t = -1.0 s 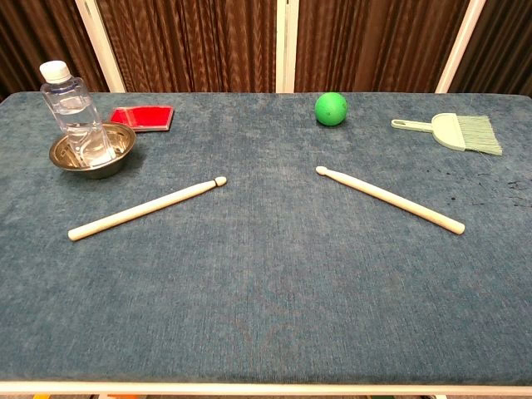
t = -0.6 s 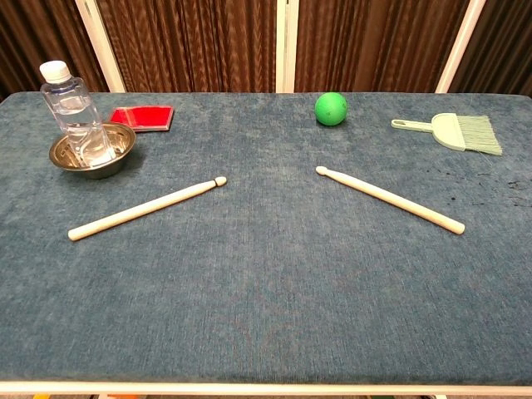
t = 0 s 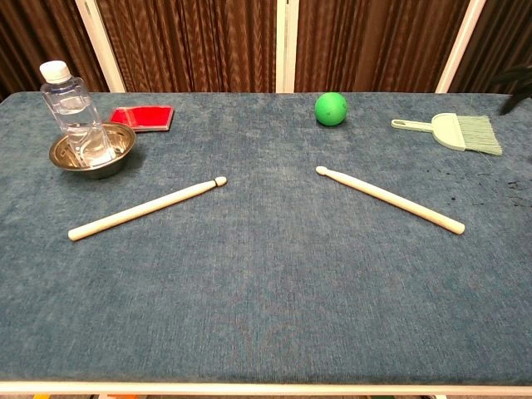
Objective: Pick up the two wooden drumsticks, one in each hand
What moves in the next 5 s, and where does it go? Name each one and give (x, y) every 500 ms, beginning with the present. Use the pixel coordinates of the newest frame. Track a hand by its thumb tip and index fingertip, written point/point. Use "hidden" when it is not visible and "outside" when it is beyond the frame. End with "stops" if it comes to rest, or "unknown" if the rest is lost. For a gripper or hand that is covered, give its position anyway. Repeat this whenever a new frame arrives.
wooden drumstick: (391, 199) (391, 199) (391, 199) (390, 194) (389, 194) (389, 194) (389, 194) (389, 189) (389, 168) (421, 90) (465, 47)
right robot hand: (501, 113)/(489, 81) (445, 211)/(417, 139) (435, 221)/(409, 156) (440, 207)/(416, 155) (445, 189)/(429, 161) (435, 202)/(424, 183) (430, 202)/(421, 188) (428, 200)/(420, 187) (434, 184)/(425, 169) (455, 140)/(443, 121) outside

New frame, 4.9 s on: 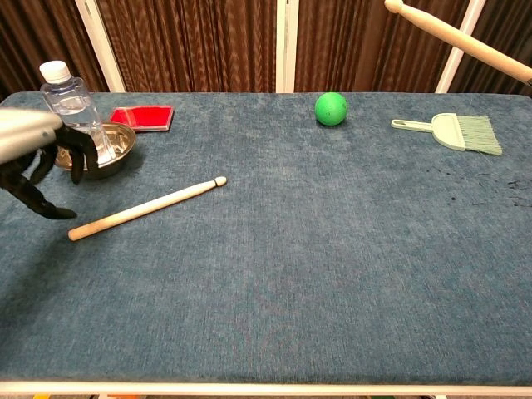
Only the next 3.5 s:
wooden drumstick: (465, 43) (465, 64) (465, 76) (465, 79) (471, 83) (446, 86) (361, 86) (275, 86)
wooden drumstick: (146, 209) (146, 209) (146, 209) (145, 206) (147, 202) (168, 177) (210, 125) (253, 73)
left robot hand: (75, 215)/(94, 171) (101, 230)/(106, 200) (110, 232)/(106, 213) (108, 228)/(103, 213) (109, 224)/(104, 213) (126, 207)/(122, 197) (161, 171)/(157, 160) (196, 135)/(193, 123)
right robot hand: outside (525, 99)/(530, 81) (524, 109)/(527, 93) (523, 111)/(527, 97) (522, 113)/(527, 99) outside outside (336, 154)/(330, 136)

